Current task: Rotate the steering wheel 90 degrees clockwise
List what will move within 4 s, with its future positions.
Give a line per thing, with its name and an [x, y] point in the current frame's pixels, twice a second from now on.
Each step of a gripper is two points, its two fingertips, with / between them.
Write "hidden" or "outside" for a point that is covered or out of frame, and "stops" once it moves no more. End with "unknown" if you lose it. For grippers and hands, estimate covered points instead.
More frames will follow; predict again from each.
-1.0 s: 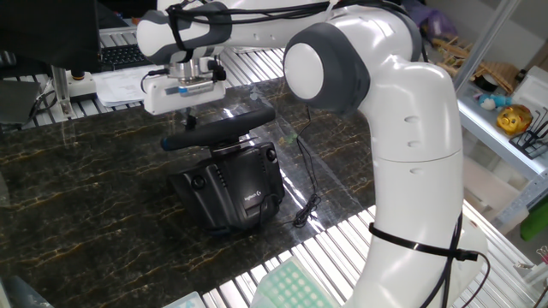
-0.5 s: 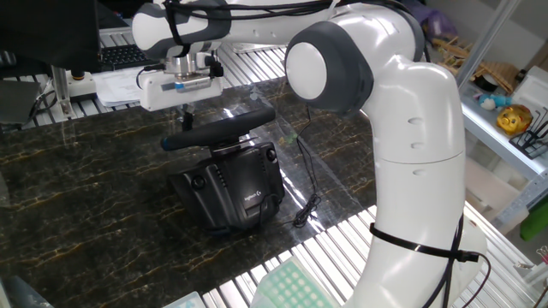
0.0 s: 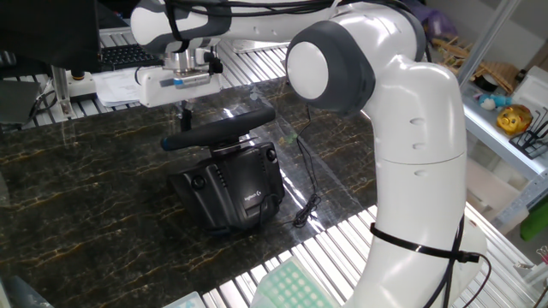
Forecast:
gripper: [186, 133]/[186, 133] [184, 131]/[184, 131] [183, 127]/[183, 127] [190, 114]/[190, 114] [204, 99]/[204, 99] [209, 96]/[209, 96] [216, 90]/[216, 90] stops

